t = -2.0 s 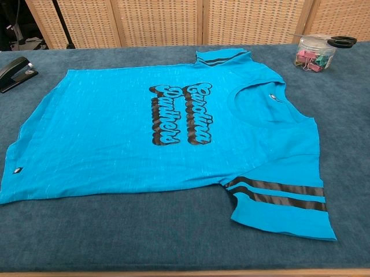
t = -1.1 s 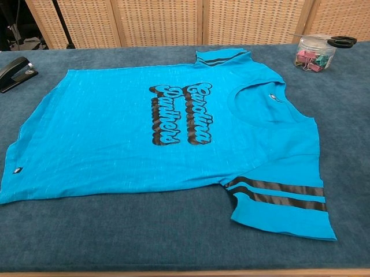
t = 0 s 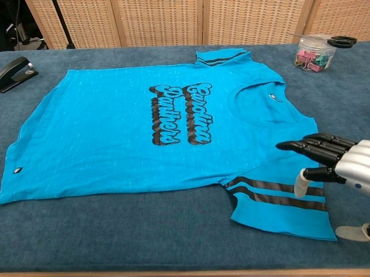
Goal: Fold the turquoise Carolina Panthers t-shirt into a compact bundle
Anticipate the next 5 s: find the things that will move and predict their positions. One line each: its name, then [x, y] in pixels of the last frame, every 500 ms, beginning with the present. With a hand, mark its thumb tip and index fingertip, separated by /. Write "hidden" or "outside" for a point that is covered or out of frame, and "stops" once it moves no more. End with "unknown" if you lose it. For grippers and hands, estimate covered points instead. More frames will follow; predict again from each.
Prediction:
left robot hand: outside outside outside outside outside outside outside [0, 202]/[6, 173] [5, 204]/[21, 178] [12, 200]/[20, 186] [11, 194]/[15, 188]
right robot hand: [337, 231]/[299, 196] [336, 239]/[300, 207] [325, 231]/[293, 203] [321, 220]/[313, 214] [322, 220]/[318, 216] [319, 217]/[316, 212] [321, 207]/[318, 203] [326, 209]/[322, 204] [329, 206]/[326, 201] [330, 204]/[327, 200] [332, 202]/[329, 197]

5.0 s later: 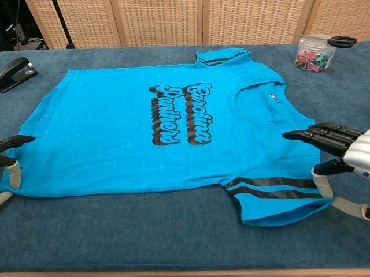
turquoise Carolina Panthers t-shirt: [168, 134] [168, 134] [165, 147] [161, 173] [161, 190] [161, 196] [163, 194] [183, 153] [171, 129] [168, 122] [166, 121]
left robot hand: [11, 193]/[15, 188] [3, 188]/[7, 184] [0, 200]/[0, 195] outside outside outside outside outside [26, 81]/[29, 76] [40, 87]/[42, 82] [44, 84]/[50, 49]
right robot hand: [332, 201]/[329, 197] [332, 208]/[329, 203] [346, 238]/[344, 234] [369, 276]/[369, 276] [369, 276]/[369, 276] [369, 276]/[369, 276] [369, 239]/[369, 231] [358, 89]/[356, 82] [301, 38]/[299, 33] [271, 37]/[270, 32] [264, 40]/[263, 28]

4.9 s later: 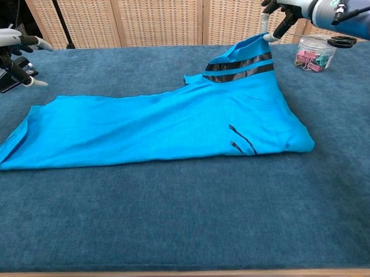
turquoise Carolina Panthers t-shirt: [168, 120] [162, 124] stops
left robot hand: [47, 84]/[52, 50] [34, 83]/[41, 46] [17, 90]/[31, 50] [16, 98]/[12, 64] [12, 120]/[5, 90] [0, 163]/[24, 130] [1, 171]/[31, 140] [1, 173]/[10, 160] [0, 169]/[1, 163] [0, 169]/[1, 163] [0, 158]/[0, 152]
right robot hand: [264, 38]/[264, 33] [265, 48]/[262, 9] [275, 42]/[272, 0] outside outside outside outside outside outside outside outside

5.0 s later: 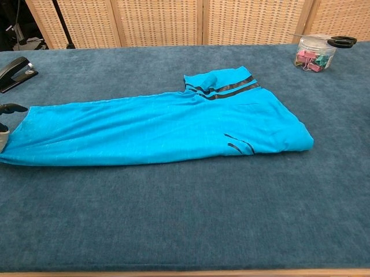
turquoise Carolina Panthers t-shirt: [160, 126] [138, 128] [88, 133] [42, 140] [28, 142] [45, 137] [81, 142] [93, 148] [100, 150] stops
left robot hand: [0, 158]/[0, 152] outside outside outside outside outside [108, 127]/[119, 114] [118, 164]/[129, 154] [105, 153]/[137, 88] [102, 110]/[129, 40] [114, 107]/[137, 67]

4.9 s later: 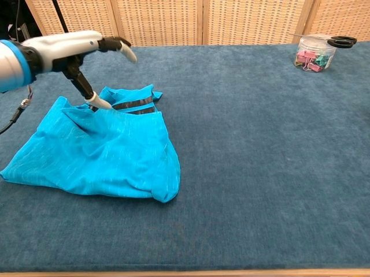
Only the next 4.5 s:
left robot hand: [110, 107]/[136, 61] [130, 108]/[142, 88] [140, 123]/[151, 106] [150, 132]/[163, 113] [154, 129]/[163, 114] [157, 120]/[162, 111] [158, 114]/[161, 109] [161, 100]/[165, 96] [168, 104]/[172, 100] [165, 119]/[199, 73]

